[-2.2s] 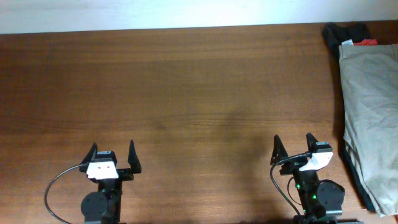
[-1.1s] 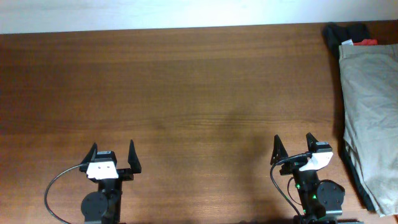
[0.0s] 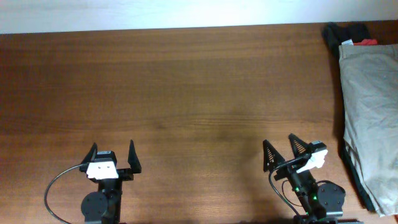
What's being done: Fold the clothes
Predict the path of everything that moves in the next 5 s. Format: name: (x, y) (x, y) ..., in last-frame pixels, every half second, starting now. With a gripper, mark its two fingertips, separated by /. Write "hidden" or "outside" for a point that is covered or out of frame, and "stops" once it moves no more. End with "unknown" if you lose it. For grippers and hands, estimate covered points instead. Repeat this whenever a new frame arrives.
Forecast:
khaki shorts: (377, 126) (377, 126) (377, 126) (377, 126) (377, 126) (378, 125) (380, 123) (333, 109) (249, 118) (215, 132) (204, 136)
robot's right gripper: (265, 141)/(288, 135) (285, 123)/(315, 117) (316, 42)/(349, 50) (324, 54)/(353, 53) (342, 68)/(355, 66) (351, 66)/(353, 66) (366, 49)/(367, 50) (262, 42)/(263, 42) (169, 94)/(171, 94) (138, 116)/(142, 114) (151, 111)/(179, 105)

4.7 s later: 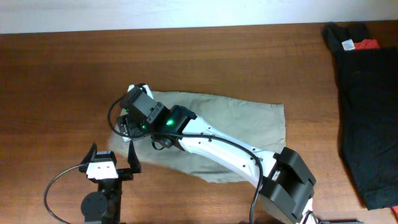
khaki shorts: (205, 136) (204, 136) (204, 136) (204, 135) (205, 129) stops
robot's left gripper: (96, 144)/(130, 141) (96, 144)/(130, 141) (96, 144)/(130, 141) (96, 144)/(130, 141) (96, 144)/(130, 141) (97, 143)/(131, 141) (96, 127)/(132, 128) (94, 115)/(124, 106) (112, 130)/(135, 122) (116, 130)/(138, 123) (136, 132)/(138, 131)
robot's right gripper: (122, 125)/(148, 115) (212, 95)/(241, 96) (267, 123)/(295, 131) (272, 133)/(283, 137) (273, 117)/(273, 117) (268, 105)/(294, 115) (305, 73)/(332, 89) (309, 74)/(336, 90) stops

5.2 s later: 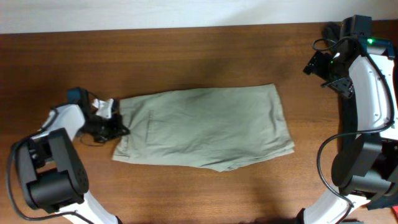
khaki shorts: (205, 128) (200, 125) (195, 123) (190, 120) (182, 117) (179, 115) (182, 115) (186, 115) (198, 117) (193, 116) (153, 111)
robot's left gripper: (129, 132)/(129, 132) (91, 103)/(91, 103) (140, 90)/(140, 90) (182, 91)/(182, 91) (155, 92)/(155, 92) (118, 79)/(118, 79) (128, 78)/(128, 78) (175, 90)/(175, 90) (200, 92)/(200, 92) (170, 92)/(170, 92) (100, 81)/(100, 81)

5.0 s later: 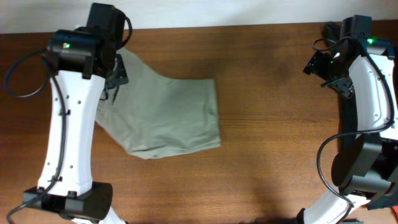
robot's left gripper: (102, 81)/(102, 81) (127, 75)/(127, 75) (163, 82)/(163, 82) (170, 92)/(170, 92) (166, 99)/(178, 99) (161, 89)/(173, 88) (185, 86)/(185, 86) (189, 87)/(190, 87) (126, 71)/(158, 66) (100, 107)/(126, 98) (121, 120)/(138, 113)

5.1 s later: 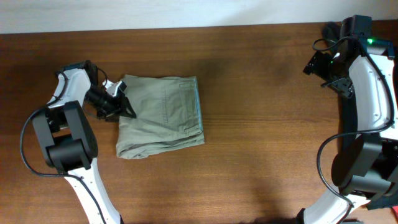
khaki shorts: (160, 115) (122, 86) (70, 71) (54, 66) (54, 62) stops
robot's left gripper: (129, 119)/(136, 116) (112, 89)/(113, 89) (38, 107)/(38, 106) (63, 82)/(63, 81) (48, 91)/(50, 79) (54, 96)/(58, 83) (50, 87)/(52, 84) (65, 91)/(65, 91) (74, 91)/(76, 88) (63, 84)/(74, 68) (56, 80)/(73, 53)
robot's right gripper: (309, 74)/(336, 90) (309, 74)/(336, 90) (309, 74)/(336, 90) (309, 74)/(336, 90) (309, 74)/(336, 90) (309, 74)/(336, 90) (309, 74)/(336, 90) (309, 74)/(336, 90) (309, 74)/(336, 90) (309, 74)/(336, 90) (302, 69)/(328, 87)

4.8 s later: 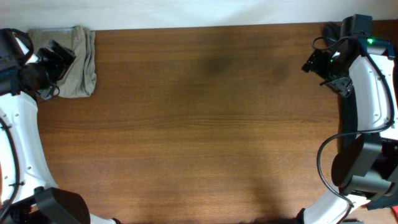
robot's right gripper: (305, 71)/(331, 89) (315, 72)/(347, 91) (318, 89)/(352, 108) (338, 109)/(379, 126) (315, 130)/(344, 144) (301, 132)/(327, 141) (310, 127)/(334, 137) (309, 126)/(331, 135) (295, 131)/(320, 139) (292, 131)/(317, 138) (292, 131)/(317, 138)

